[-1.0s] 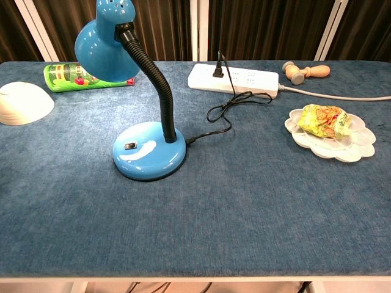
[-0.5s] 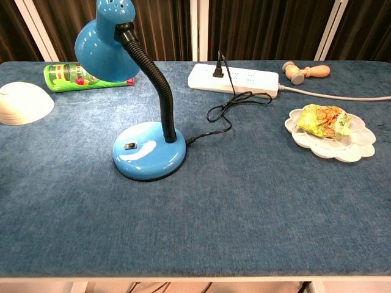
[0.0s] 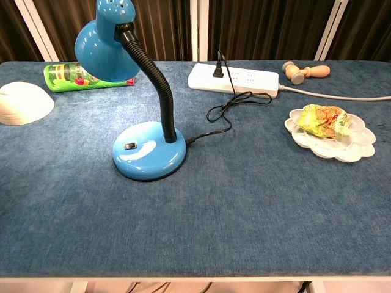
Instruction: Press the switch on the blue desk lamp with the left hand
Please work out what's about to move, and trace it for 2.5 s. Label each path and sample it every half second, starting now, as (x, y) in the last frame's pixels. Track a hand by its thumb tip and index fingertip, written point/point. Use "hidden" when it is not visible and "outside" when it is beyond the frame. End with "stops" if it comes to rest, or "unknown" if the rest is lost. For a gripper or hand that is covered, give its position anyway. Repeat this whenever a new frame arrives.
five-fingered robot hand: outside (37, 173)/(79, 129) (81, 183)/(120, 149) (89, 178)/(127, 145) (94, 176)/(133, 145) (97, 176)/(136, 145)

